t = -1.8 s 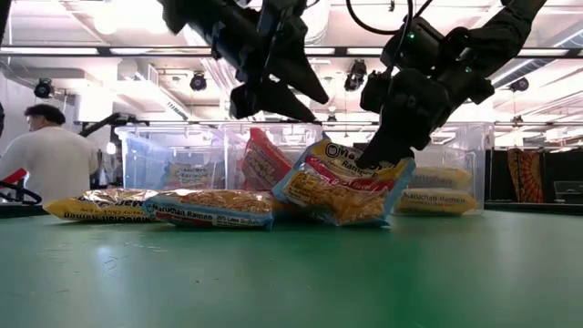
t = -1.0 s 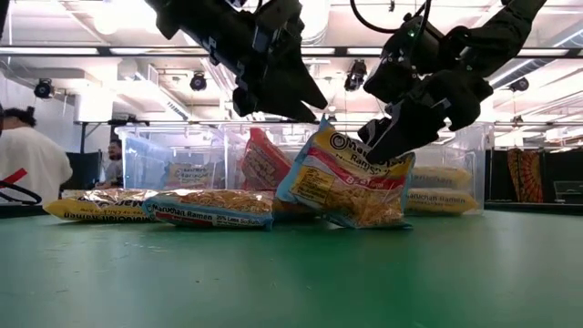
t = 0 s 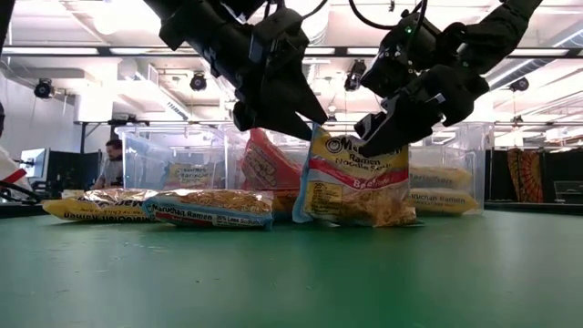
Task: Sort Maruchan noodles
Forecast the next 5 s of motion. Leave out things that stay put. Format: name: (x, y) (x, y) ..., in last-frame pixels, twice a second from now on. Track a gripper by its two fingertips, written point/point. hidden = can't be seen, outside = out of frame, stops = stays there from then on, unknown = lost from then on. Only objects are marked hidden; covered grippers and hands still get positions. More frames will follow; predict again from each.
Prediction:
blue and yellow beef ramen packet: (355, 179) (358, 178) (360, 184) (366, 210) (365, 210) (365, 209) (367, 206) (369, 205) (371, 203) (372, 207) (380, 207)
robot's left gripper: (314, 137)/(324, 123) (321, 124)/(330, 112) (338, 135)/(346, 120) (348, 149)/(357, 134) (333, 160)/(346, 141) (334, 154)/(355, 129) (330, 153)/(356, 123) (310, 176)/(340, 150) (305, 198)/(332, 176) (344, 217)/(368, 192) (344, 193)/(375, 176)
robot's right gripper: (363, 157)/(355, 160) (365, 152)/(356, 157) (355, 141)/(346, 146) (367, 147)/(356, 152) (406, 176)/(403, 186) (422, 178)/(414, 189) (434, 208)/(423, 215) (445, 230)/(433, 234) (443, 234)/(432, 237) (447, 238)/(436, 241) (463, 246)/(449, 248)

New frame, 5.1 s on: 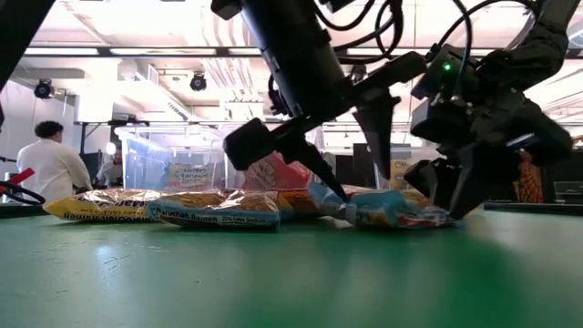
blue and yellow beef ramen packet: (383, 207) (405, 210) (421, 211) (432, 209) (446, 205) (452, 202) (458, 199) (459, 196) (453, 190) (443, 181) (389, 139)
robot's left gripper: (350, 196)/(382, 177) (376, 209)/(408, 186) (393, 228)/(423, 203) (398, 211)/(426, 186) (420, 213)/(452, 184) (344, 191)/(381, 174) (392, 231)/(424, 204) (445, 209)/(468, 180) (448, 200)/(463, 181) (415, 184)/(429, 169) (375, 132)/(388, 119)
robot's right gripper: (470, 247)/(455, 249) (512, 257)/(487, 258) (524, 259)/(496, 260) (522, 259)/(495, 260) (532, 256)/(502, 258) (563, 260)/(529, 264) (563, 260)/(528, 264) (556, 259)/(523, 262) (543, 251)/(512, 254) (516, 204)/(494, 207) (498, 161)/(481, 165)

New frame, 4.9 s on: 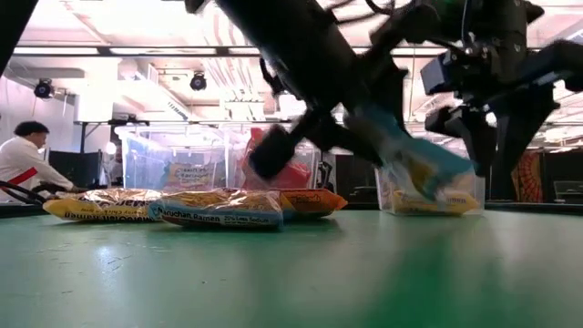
blue and yellow beef ramen packet: (412, 153) (297, 84) (249, 76) (206, 90) (182, 127) (179, 159) (180, 182) stops
robot's left gripper: (387, 156)/(400, 143) (288, 85)/(300, 77) (237, 64)/(247, 62) (200, 79)/(204, 80) (178, 124)/(179, 123) (179, 149)/(180, 148) (185, 131)/(190, 135) (225, 102)/(235, 95) (240, 80)/(254, 70) (226, 75)/(247, 58) (185, 146)/(212, 134)
robot's right gripper: (502, 171)/(484, 175) (478, 141)/(462, 144) (477, 149)/(461, 151) (405, 144)/(401, 146) (376, 164)/(375, 164) (360, 140)/(361, 142) (361, 139)/(364, 142) (343, 139)/(347, 144) (369, 131)/(368, 137) (355, 109)/(354, 117) (347, 120)/(345, 130)

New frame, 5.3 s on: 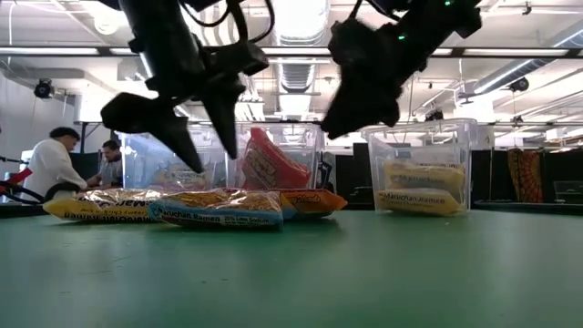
orange ramen packet: (288, 202) (288, 202) (301, 203) (384, 206) (388, 206) (407, 191) (410, 186) (406, 187) stops
robot's left gripper: (202, 170)/(229, 159) (261, 110)/(284, 89) (251, 57)/(271, 33) (254, 66)/(276, 41) (343, 103)/(373, 65) (419, 148)/(451, 112) (391, 131)/(429, 109) (341, 138)/(380, 120) (346, 182)/(377, 155) (368, 179)/(395, 152) (367, 181)/(393, 156)
robot's right gripper: (327, 131)/(332, 137) (304, 170)/(312, 171) (329, 205)/(335, 204) (429, 185)/(425, 191) (418, 178)/(410, 177) (467, 222)/(451, 217) (486, 247)/(469, 242) (480, 247)/(465, 243) (471, 243)/(457, 240) (475, 245)/(461, 241) (477, 246)/(461, 242)

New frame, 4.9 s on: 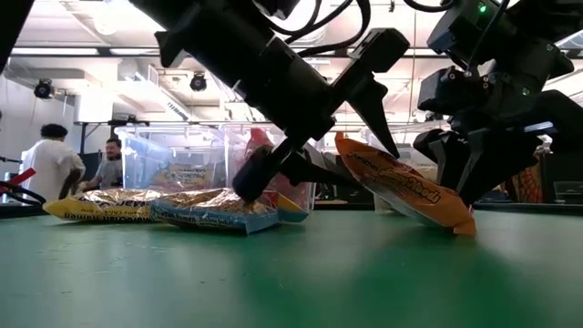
orange ramen packet: (404, 185) (403, 187) (406, 187) (398, 171) (358, 124) (315, 83) (296, 85) (277, 113) (278, 130) (280, 140) (283, 150)
robot's left gripper: (367, 181)/(394, 155) (369, 183)/(393, 160) (385, 191)/(403, 173) (384, 182)/(403, 164) (331, 123)/(347, 109) (304, 86)/(318, 75) (290, 79)/(302, 73) (271, 104)/(279, 103) (270, 123)/(274, 123) (268, 134)/(275, 133) (257, 108)/(265, 102)
robot's right gripper: (477, 246)/(461, 242) (470, 243)/(453, 238) (459, 228)/(443, 225) (450, 127)/(439, 134) (443, 53)/(431, 71) (452, 81)/(438, 95) (419, 102)/(411, 113) (376, 130)/(378, 139) (356, 156)/(361, 165) (356, 149)/(361, 158) (371, 164)/(377, 172)

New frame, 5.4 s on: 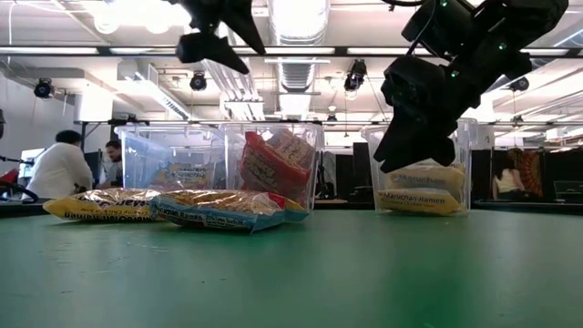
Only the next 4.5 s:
blue less-sodium ramen packet: (227, 210) (227, 210) (227, 210) (228, 210) (229, 210) (250, 210) (335, 210) (362, 210) (356, 210) (344, 209)
robot's left gripper: (250, 72)/(263, 57) (218, 105)/(242, 88) (209, 134)/(242, 116) (190, 154)/(225, 140) (156, 179)/(179, 173) (189, 215)/(208, 208) (291, 223)/(314, 209) (287, 206)/(315, 189) (285, 208)/(313, 190) (300, 221)/(324, 199)
robot's right gripper: (379, 161)/(384, 169) (398, 157)/(400, 170) (400, 156)/(401, 169) (400, 156)/(401, 169) (393, 154)/(395, 166) (379, 151)/(384, 163) (378, 146)/(384, 160) (397, 176)/(403, 185) (396, 202)/(402, 211) (382, 209)/(389, 219)

